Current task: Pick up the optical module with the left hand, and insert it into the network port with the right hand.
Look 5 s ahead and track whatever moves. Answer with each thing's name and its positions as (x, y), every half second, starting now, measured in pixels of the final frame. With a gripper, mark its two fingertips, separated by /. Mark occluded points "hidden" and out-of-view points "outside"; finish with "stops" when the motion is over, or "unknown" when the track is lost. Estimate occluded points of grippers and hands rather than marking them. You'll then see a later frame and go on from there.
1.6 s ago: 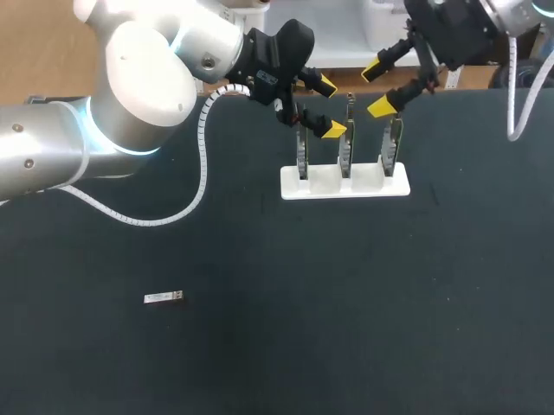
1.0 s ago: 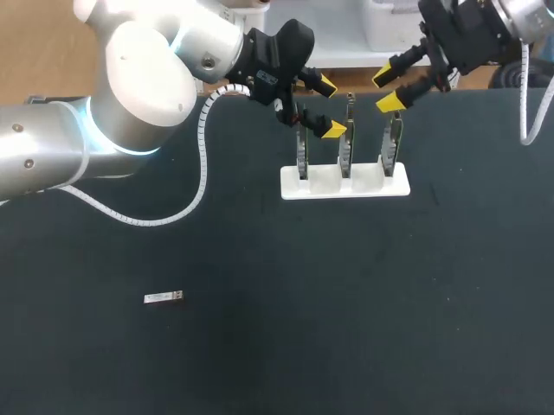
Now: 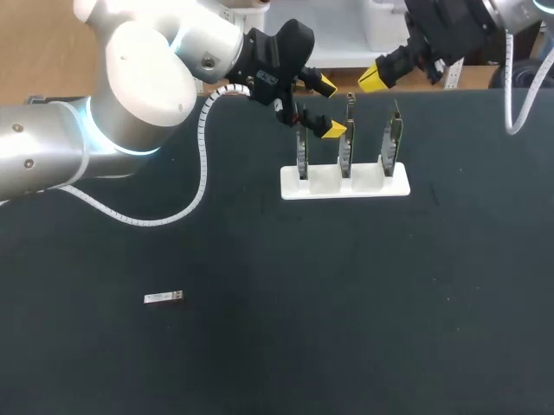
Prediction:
silver optical module: (351, 106) (351, 106) (351, 106) (351, 106) (350, 111) (349, 115) (349, 119) stops
robot's right gripper: (363, 85)/(362, 85) (353, 84)/(353, 84) (346, 85)/(346, 85) (347, 89)/(347, 89) (347, 98)/(347, 97) (346, 103)/(346, 103) (346, 106)/(346, 106) (346, 108)/(346, 108) (347, 110)/(347, 110) (346, 109)/(346, 109) (352, 90)/(352, 90)

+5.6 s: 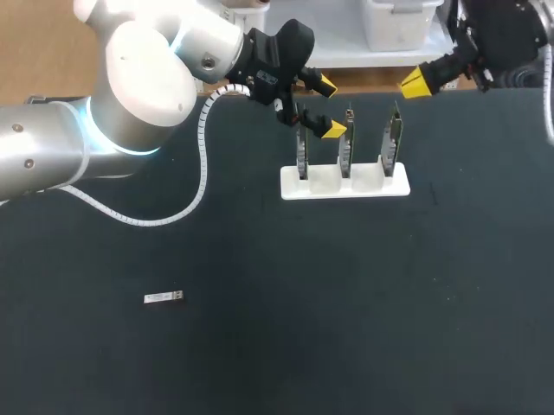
robot's left gripper: (333, 93)/(341, 130) (333, 93)/(341, 130) (333, 93)/(341, 130) (333, 93)/(341, 130) (333, 93)/(341, 130) (333, 93)/(341, 130) (333, 93)/(341, 130) (333, 93)/(341, 130) (324, 70)/(331, 108) (244, 67)/(252, 114) (176, 90)/(190, 140)
robot's right gripper: (402, 90)/(402, 89) (428, 97)/(428, 97) (431, 101)/(430, 101) (428, 96)/(428, 96) (428, 92)/(428, 92) (427, 93)/(426, 88) (432, 105)/(423, 78) stops

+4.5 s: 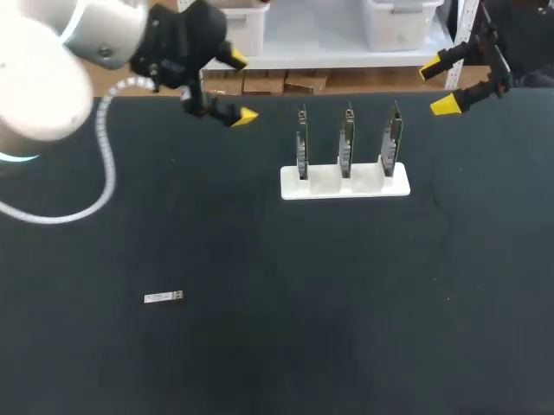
robot's left gripper: (244, 67)/(252, 114) (176, 90)/(190, 140) (172, 90)/(186, 141) (151, 132)/(161, 184) (131, 184)/(137, 243) (134, 204)/(143, 259) (136, 223)/(146, 278) (135, 243)/(143, 294) (143, 257)/(150, 307) (152, 264)/(156, 316) (148, 269)/(153, 321)

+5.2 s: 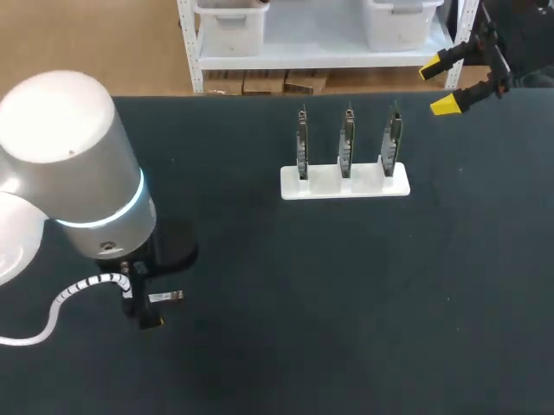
silver optical module with white label: (164, 297) (164, 297) (164, 297) (164, 297) (164, 297) (164, 297) (164, 296) (165, 293) (166, 290) (178, 253) (182, 196)
robot's left gripper: (150, 268)/(155, 319) (148, 274)/(154, 325) (149, 275)/(156, 324) (149, 277)/(155, 326) (151, 279)/(157, 327) (151, 280)/(156, 328) (152, 279)/(158, 327) (153, 283)/(158, 320) (155, 295)/(155, 302) (169, 261)/(170, 268) (175, 170)/(178, 176)

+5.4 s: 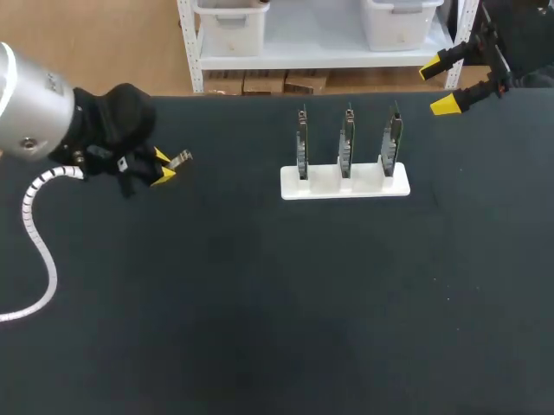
silver optical module with white label: (175, 163) (211, 134) (246, 104) (291, 80) (334, 62) (367, 61) (394, 61) (402, 71) (407, 77) (412, 82) (414, 84)
robot's left gripper: (166, 167)/(168, 173) (223, 123)/(224, 130) (248, 103)/(249, 110) (272, 93)/(273, 100) (327, 67)/(328, 74) (364, 69)/(365, 75) (388, 72)/(389, 77) (395, 80)/(397, 84) (409, 86)/(410, 90) (410, 96)/(412, 100) (411, 94)/(412, 98)

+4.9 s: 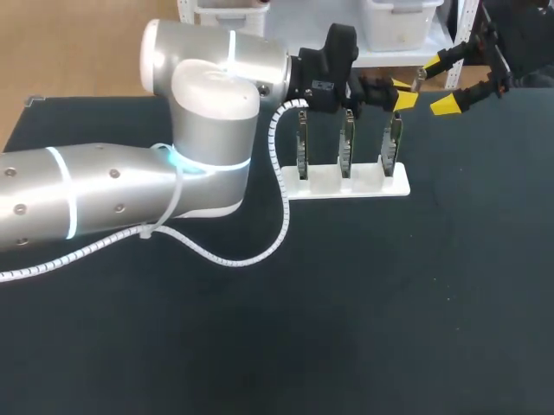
silver optical module with white label: (415, 86) (408, 77) (407, 84) (405, 84) (404, 84) (406, 84) stops
robot's left gripper: (411, 94)/(412, 99) (403, 86)/(405, 90) (402, 92)/(404, 96) stops
robot's right gripper: (432, 108)/(422, 76) (432, 108)/(422, 76) (432, 108)/(422, 76) (432, 108)/(422, 76) (432, 108)/(422, 76) (432, 108)/(422, 76) (432, 108)/(422, 76) (433, 106)/(423, 74) (444, 98)/(432, 63) (434, 91)/(419, 57) (421, 88)/(406, 54)

